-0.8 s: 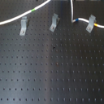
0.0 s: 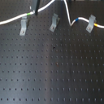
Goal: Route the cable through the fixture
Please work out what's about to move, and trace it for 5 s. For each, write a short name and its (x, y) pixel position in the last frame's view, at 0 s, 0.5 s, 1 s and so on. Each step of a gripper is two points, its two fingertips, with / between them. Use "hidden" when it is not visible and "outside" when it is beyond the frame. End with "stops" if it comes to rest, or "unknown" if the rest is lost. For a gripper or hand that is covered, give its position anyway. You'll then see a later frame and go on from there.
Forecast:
white cable with colored bands: (49, 5) (49, 4) (50, 4) (50, 4) (50, 5) (49, 8) (50, 11) (51, 13) (51, 16) (52, 16) (52, 17)
robot gripper: outside outside (54, 4)/(55, 3) (54, 6)/(54, 5) (52, 8)/(53, 7) (51, 11)/(52, 10) (51, 14)/(51, 13) (50, 16)/(51, 15) (49, 18)/(50, 17) (48, 19)/(49, 18) (49, 21)/(50, 20)

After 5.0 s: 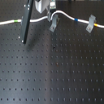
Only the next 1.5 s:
white cable with colored bands: (52, 17) (52, 16) (52, 15) (52, 14)
robot gripper: (49, 21)/(50, 20) (51, 19)/(53, 18) (52, 18)/(54, 17) (52, 17)/(54, 16)

